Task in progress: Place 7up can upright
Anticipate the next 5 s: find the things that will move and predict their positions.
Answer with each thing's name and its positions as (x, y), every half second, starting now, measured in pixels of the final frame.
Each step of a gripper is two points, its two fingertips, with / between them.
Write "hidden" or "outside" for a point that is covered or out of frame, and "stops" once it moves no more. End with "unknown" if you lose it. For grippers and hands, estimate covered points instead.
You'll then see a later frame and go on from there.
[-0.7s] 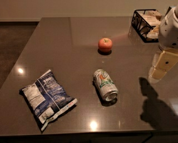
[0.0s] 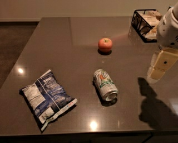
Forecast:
silver 7up can: (105, 85) (105, 85) (105, 85) (105, 85) (105, 85) (105, 85) (106, 85) (106, 85) (106, 85) (104, 78) (102, 71)
robot gripper: (151, 80)/(147, 37) (135, 81)/(138, 40) (119, 81)/(129, 43) (104, 82)/(121, 47) (93, 83)/(117, 55) (89, 85)/(117, 63) (89, 85)/(115, 68) (92, 85)/(112, 72) (95, 84)/(108, 76) (93, 76)/(104, 68) (90, 68)/(99, 59)

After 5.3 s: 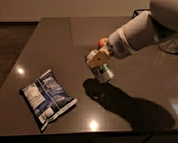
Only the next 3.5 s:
silver 7up can: (100, 66) (97, 63) (96, 62) (96, 62) (96, 62) (99, 62) (99, 63) (99, 64)
robot gripper: (89, 64)/(96, 54) (87, 60)/(94, 50) (89, 60)/(95, 50) (90, 61)/(96, 50) (92, 62)/(98, 51) (94, 63)/(101, 51) (95, 64)/(102, 52) (94, 65)/(102, 53)

